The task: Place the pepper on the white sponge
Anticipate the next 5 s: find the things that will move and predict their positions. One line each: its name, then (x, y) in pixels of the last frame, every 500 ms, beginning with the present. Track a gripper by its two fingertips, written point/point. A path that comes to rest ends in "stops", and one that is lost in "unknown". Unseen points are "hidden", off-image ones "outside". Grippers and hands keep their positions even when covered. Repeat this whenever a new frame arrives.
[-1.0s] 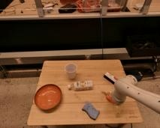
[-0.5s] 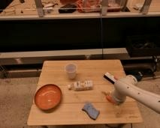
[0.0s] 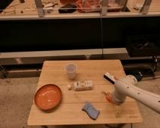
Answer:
orange pepper: (111, 99) (110, 99) (108, 99) (107, 99) (106, 99) (105, 99) (104, 99) (103, 100) (102, 100) (101, 100) (100, 101)
robot's right gripper: (115, 114)/(108, 98) (113, 111)/(109, 101) (112, 109)/(110, 103) (114, 112)/(108, 99) (109, 107)/(107, 101) (106, 103)/(106, 102) (103, 100)/(103, 99) (99, 99)/(99, 98) (95, 100)/(94, 99) (93, 102)/(93, 101) (92, 103)/(92, 102)

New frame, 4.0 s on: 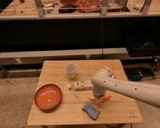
orange pepper: (102, 100) (101, 100) (100, 101) (100, 101) (99, 102) (99, 102) (98, 103) (97, 103) (97, 104) stops
robot's right gripper: (95, 100)/(94, 99) (93, 102)/(93, 101) (92, 103)/(92, 102) (91, 104)/(91, 103) (91, 105)/(90, 104) (90, 106)/(89, 103) (91, 108)/(88, 102) (90, 107)/(88, 103) (90, 108)/(88, 103) (91, 109)/(87, 103) (90, 107)/(88, 104)

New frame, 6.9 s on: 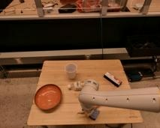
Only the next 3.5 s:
robot's right gripper: (85, 112)/(84, 111) (83, 113)/(83, 112) (83, 111)/(83, 110) (83, 110)/(83, 108) (84, 108)/(83, 107) (84, 108)/(84, 107) (85, 113)/(85, 102) (85, 117)/(85, 98)

